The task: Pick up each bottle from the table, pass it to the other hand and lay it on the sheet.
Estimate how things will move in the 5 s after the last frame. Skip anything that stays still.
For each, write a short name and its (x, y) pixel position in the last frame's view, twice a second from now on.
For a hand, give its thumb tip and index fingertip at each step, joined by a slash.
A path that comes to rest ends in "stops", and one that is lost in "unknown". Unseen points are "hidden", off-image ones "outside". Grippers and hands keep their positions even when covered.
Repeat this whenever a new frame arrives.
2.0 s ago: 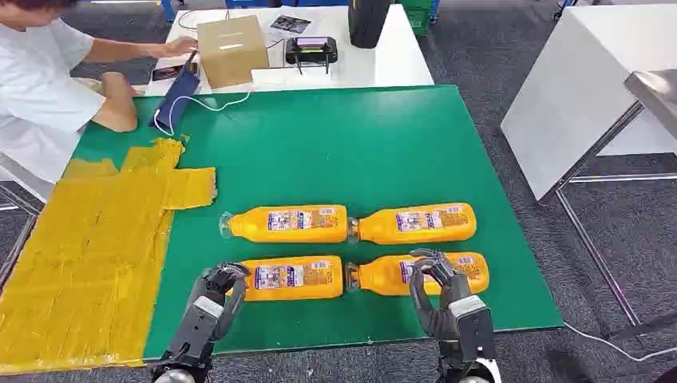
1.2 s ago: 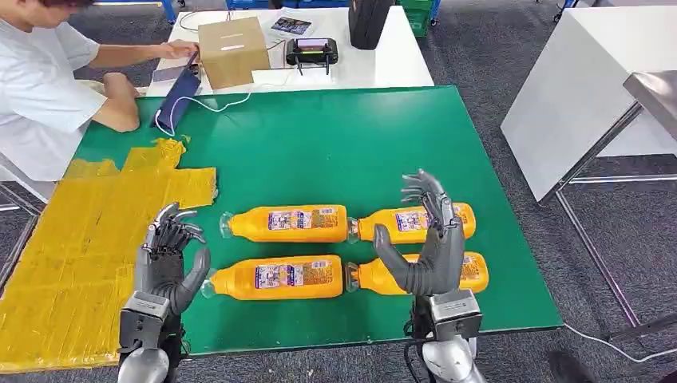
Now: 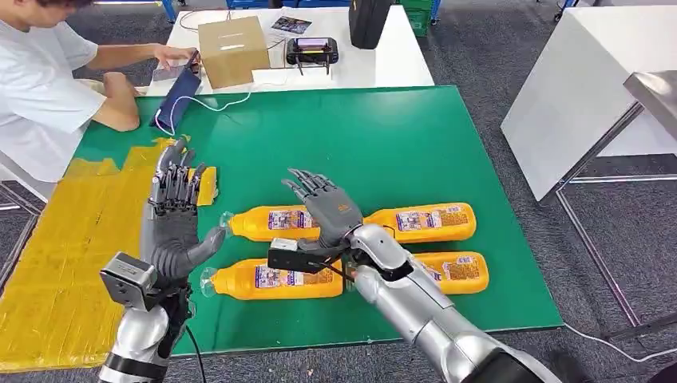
orange juice bottle: (287, 223) (287, 223) (287, 223) (287, 223) (287, 223) (288, 223) (290, 223) (287, 227) (280, 237) (274, 246) (271, 249)
left robot hand: (222, 231)/(203, 165) (238, 225)/(224, 160) (248, 223)/(237, 159) (252, 223)/(243, 160) (256, 222)/(248, 161) (259, 223)/(253, 162) (262, 224)/(256, 164) (263, 223)/(258, 165) (264, 224)/(258, 166) (262, 225)/(256, 170) (256, 224)/(250, 172)
right robot hand: (300, 243)/(282, 181) (325, 237)/(316, 181) (333, 237)/(325, 185) (334, 241)/(323, 193) (337, 243)/(325, 201) (339, 244)/(327, 204) (340, 245)/(330, 205) (338, 249)/(324, 208) (332, 253)/(312, 214) (327, 256)/(306, 220) (325, 257)/(304, 221)
person's left hand: (185, 61)/(198, 52) (185, 60)/(197, 52) (185, 59)/(197, 52) (184, 58)/(195, 51) (182, 56)/(191, 50) (181, 58)/(190, 52) (180, 60)/(189, 55) (180, 60)/(189, 56) (171, 64)/(181, 65) stops

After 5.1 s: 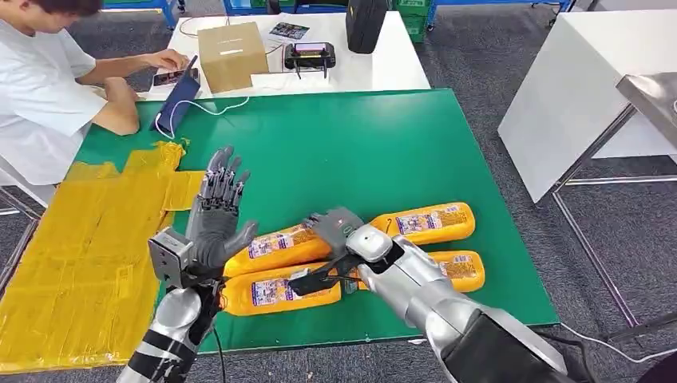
orange juice bottle: (271, 250) (269, 251) (267, 252) (266, 252) (264, 252) (257, 252) stops
left robot hand: (255, 223)/(249, 172) (248, 225)/(241, 177) (247, 227)/(240, 181) (245, 227)/(238, 180) (237, 230)/(229, 185) (229, 235)/(220, 190) (229, 233)/(221, 187) (234, 229)/(227, 182) (245, 225)/(241, 178) (254, 221)/(251, 173) (261, 222)/(259, 174)
right robot hand: (325, 257)/(304, 221) (325, 257)/(302, 222) (323, 257)/(300, 223) (323, 257)/(300, 224) (317, 258)/(292, 220) (306, 259)/(279, 215) (303, 259)/(276, 213) (307, 258)/(280, 213) (319, 250)/(293, 200) (323, 257)/(301, 208) (321, 262)/(299, 214)
person's left hand: (171, 68)/(182, 69) (173, 70)/(186, 69) (171, 70)/(183, 69) (156, 75)/(168, 73) (104, 52)/(114, 45) (65, 35)/(78, 23) stops

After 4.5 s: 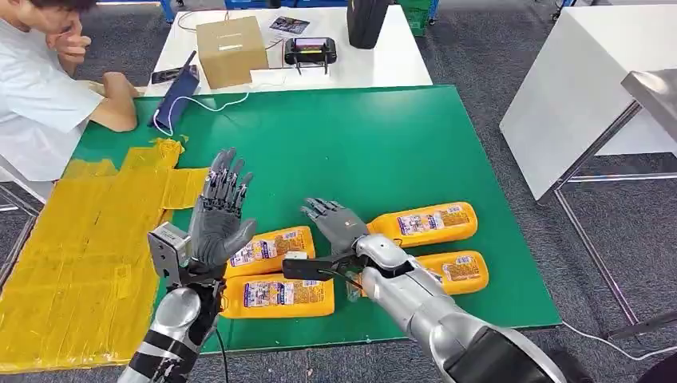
orange juice bottle: (255, 254) (255, 254) (255, 255) (254, 259) (253, 262) (252, 264) (252, 263) (258, 259) (274, 252) (281, 254) (285, 253)
orange juice bottle: (266, 296) (266, 298) (266, 299) (265, 303) (265, 308) (264, 309) (264, 308) (264, 307) (264, 307) (275, 309) (278, 310)
left robot hand: (254, 221)/(251, 173) (261, 222)/(259, 174) (269, 222)/(268, 175) (269, 223)/(268, 176) (269, 223)/(269, 177) (269, 227)/(268, 182) (267, 237)/(264, 193) (254, 250)/(245, 207) (221, 266)/(206, 226) (200, 275)/(185, 236) (204, 263)/(195, 224)
right robot hand: (323, 257)/(301, 208) (321, 262)/(299, 214) (319, 267)/(297, 219) (318, 268)/(301, 225) (317, 270)/(305, 230) (313, 270)/(303, 227) (304, 266)/(295, 211) (298, 259)/(289, 195) (293, 247)/(288, 179) (310, 248)/(317, 178) (304, 249)/(293, 185)
person's left hand: (59, 37)/(78, 23) (61, 36)/(75, 25) (64, 35)/(72, 26) (107, 44)/(117, 37) (151, 53)/(161, 48) (176, 59)/(188, 55) (174, 61)/(188, 57) (175, 61)/(188, 56) stops
person's right hand: (107, 80)/(126, 81) (107, 80)/(126, 81) (107, 80)/(126, 81) (107, 80)/(125, 81) (107, 80)/(125, 81) (107, 79)/(124, 80) (106, 74)/(123, 79) (128, 116)/(145, 120) (185, 227)/(200, 225) (183, 262)/(200, 267) (174, 173)/(186, 182)

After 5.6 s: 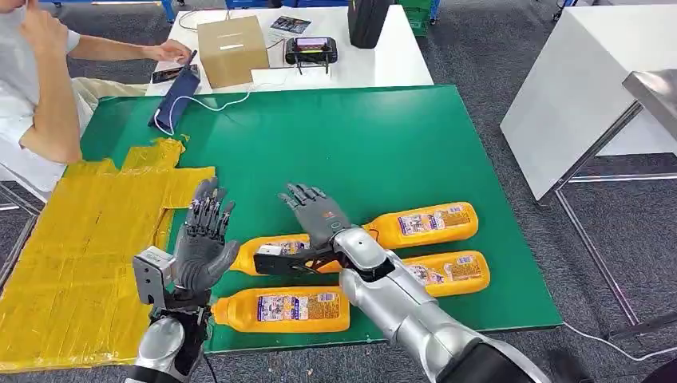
orange juice bottle: (286, 253) (286, 253) (286, 253) (286, 253) (285, 252) (278, 237) (331, 188) (393, 148) (320, 176) (241, 215) (220, 226)
left robot hand: (235, 243)/(233, 202) (236, 246)/(233, 208) (214, 231)/(199, 194) (177, 211)/(148, 176) (148, 205)/(115, 175) (151, 208)/(120, 178) (161, 214)/(133, 182) (178, 228)/(152, 185) (196, 241)/(173, 188) (201, 244)/(188, 178) (203, 243)/(197, 172)
right robot hand: (296, 252)/(279, 196) (274, 257)/(246, 201) (278, 268)/(254, 218) (292, 278)/(273, 236) (305, 276)/(288, 233) (305, 262)/(290, 215) (344, 223)/(359, 171) (384, 192)/(432, 141) (332, 216)/(355, 160) (281, 248)/(274, 187) (269, 257)/(254, 197)
person's left hand: (178, 59)/(190, 55) (173, 62)/(185, 60) (172, 62)/(184, 60) (171, 62)/(183, 61) (172, 63)/(184, 62) (174, 63)/(186, 61) (167, 66)/(178, 67) (170, 64)/(183, 64) (175, 62)/(190, 57) stops
person's right hand: (25, 15)/(32, 2) (10, 13)/(28, 1) (8, 17)/(29, 1) (8, 22)/(32, 1) (30, 27)/(47, 4) (60, 47)/(79, 39) (87, 68)/(108, 71) (95, 75)/(115, 77) (104, 78)/(131, 85) (110, 79)/(141, 91) (110, 79)/(140, 91)

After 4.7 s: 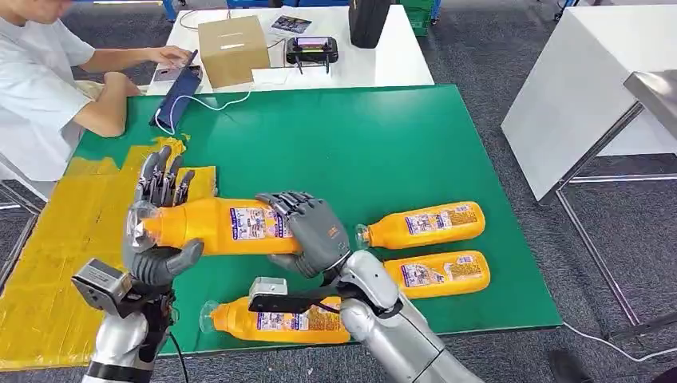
orange juice bottle: (222, 226) (219, 226) (217, 226) (218, 224) (222, 221) (226, 216) (230, 214) (235, 216) (240, 216) (157, 176) (150, 177)
left robot hand: (200, 243)/(193, 170) (205, 243)/(200, 173) (208, 241)/(210, 181) (209, 237)/(219, 192) (213, 233)/(225, 192) (220, 237)/(230, 179) (231, 239)/(239, 176) (245, 236)/(250, 184) (253, 234)/(256, 185) (191, 188)/(168, 140) (191, 202)/(187, 156)
right robot hand: (271, 257)/(256, 197) (268, 256)/(252, 197) (266, 256)/(250, 196) (266, 255)/(251, 195) (268, 252)/(254, 193) (271, 248)/(258, 188) (275, 247)/(262, 185) (279, 247)/(265, 183) (272, 248)/(265, 177) (304, 248)/(354, 161) (323, 246)/(388, 164)
person's left hand: (175, 63)/(190, 57) (175, 63)/(190, 58) (130, 47)/(144, 40) (61, 24)/(72, 14) (59, 27)/(70, 16) (60, 26)/(71, 18) (62, 26)/(73, 19) (63, 27)/(74, 20) (64, 27)/(74, 20) (60, 26)/(72, 19) (56, 31)/(68, 23)

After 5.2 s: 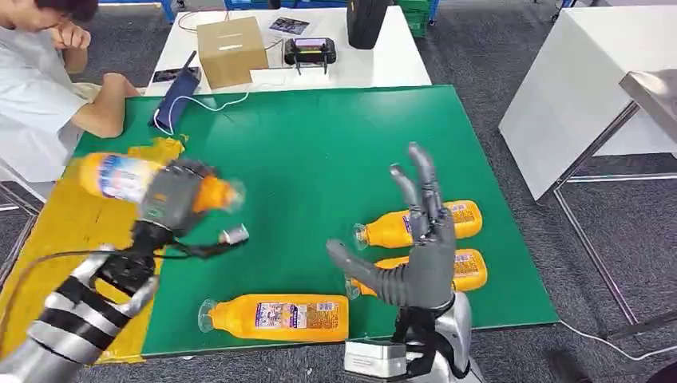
orange juice bottle: (157, 183) (172, 211) (186, 211) (197, 210) (197, 214) (197, 214) (202, 189) (210, 140) (219, 86) stops
orange juice bottle: (277, 317) (277, 317) (277, 317) (277, 317) (277, 317) (277, 317) (278, 314) (285, 303) (293, 291) (297, 287) (307, 261)
orange juice bottle: (419, 274) (419, 273) (419, 273) (419, 273) (419, 273) (419, 273) (419, 273) (418, 269) (418, 263) stops
left robot hand: (199, 215)/(207, 169) (205, 230)/(214, 194) (210, 225)/(213, 179) (217, 218)/(204, 159) (223, 206)/(193, 143) (220, 190)/(171, 119) (223, 189)/(170, 118) (226, 191)/(173, 121) (228, 194)/(176, 124) (231, 197)/(178, 127) (241, 190)/(189, 117)
right robot hand: (329, 244)/(394, 167) (295, 262)/(328, 184) (279, 277)/(286, 200) (273, 299)/(253, 228) (269, 324)/(241, 258) (266, 344)/(234, 279) (276, 343)/(244, 284) (286, 332)/(258, 275) (296, 321)/(272, 262) (301, 315)/(285, 257) (313, 286)/(299, 240)
person's left hand: (55, 34)/(66, 25) (55, 32)/(66, 24) (57, 32)/(66, 23) (107, 41)/(116, 33) (179, 54)/(189, 49) (178, 54)/(188, 50) (179, 54)/(189, 50) (179, 54)/(190, 50) (180, 55)/(190, 51) (179, 57)/(189, 53) (178, 65)/(188, 60)
person's right hand: (108, 80)/(139, 92) (107, 80)/(137, 92) (107, 79)/(136, 92) (107, 79)/(136, 92) (116, 99)/(137, 115) (138, 149)/(137, 171) (172, 159)/(168, 192) (196, 137)/(204, 162) (216, 110)/(239, 122) (146, 74)/(153, 85) (151, 80)/(159, 91)

